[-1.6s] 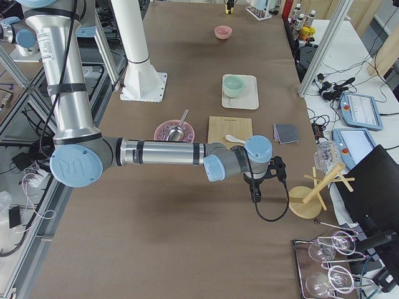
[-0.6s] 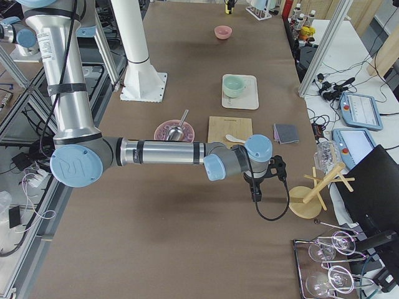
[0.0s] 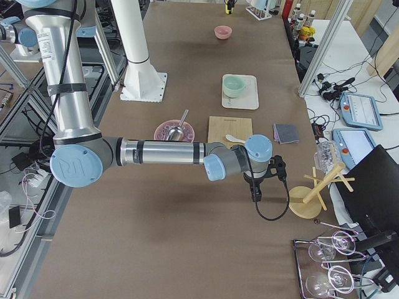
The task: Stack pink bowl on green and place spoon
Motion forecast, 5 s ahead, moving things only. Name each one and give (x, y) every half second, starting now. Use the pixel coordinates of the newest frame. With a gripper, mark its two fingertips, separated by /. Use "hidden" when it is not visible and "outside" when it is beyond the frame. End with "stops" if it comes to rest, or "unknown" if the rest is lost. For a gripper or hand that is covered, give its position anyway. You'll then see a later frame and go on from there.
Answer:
small pink bowl: (223, 32) (223, 32) (223, 32) (223, 32) (223, 32) (223, 32) (224, 33) (227, 36) (230, 39) (237, 52) (240, 65)
left gripper: (228, 14)/(231, 14) (228, 14)/(230, 14) (227, 14)/(229, 14) (226, 15)/(229, 15) (226, 19)/(228, 19) (225, 23)/(227, 23) (225, 27)/(227, 28) (228, 31)/(229, 33) (231, 36)/(231, 38) (236, 50)/(236, 51) (239, 62)/(239, 64)
right gripper: (257, 202)/(256, 198) (256, 199)/(255, 195) (255, 196)/(254, 192) (254, 194)/(254, 190) (254, 192)/(253, 188) (253, 190)/(253, 187) (253, 187)/(252, 183) (251, 179)/(251, 175) (250, 171)/(249, 168) (243, 153)/(242, 150) (238, 142)/(238, 138)

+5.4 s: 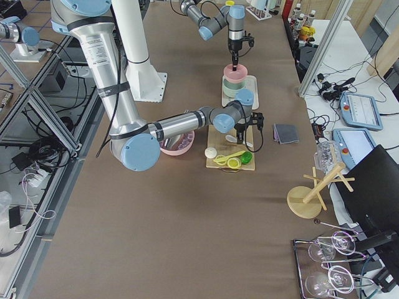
white spoon: (237, 140) (237, 141) (237, 142) (242, 130) (244, 117) (242, 103) (239, 89) (238, 85) stops
left gripper: (234, 69)/(234, 71) (234, 69)/(234, 71) (233, 69)/(234, 72) (232, 63)/(232, 65) (232, 56)/(232, 58) (233, 46)/(233, 48) (234, 37)/(234, 39) (234, 26)/(234, 28) (233, 15)/(234, 16) (229, 12)/(231, 13) (226, 9)/(228, 9)
right gripper: (240, 144)/(240, 141) (241, 145)/(241, 142) (241, 145)/(241, 143) (245, 132)/(245, 130) (246, 119)/(246, 117) (243, 105)/(242, 103) (240, 91)/(239, 89) (248, 131)/(247, 128) (261, 192)/(260, 188) (262, 201)/(261, 197) (263, 210)/(262, 206)

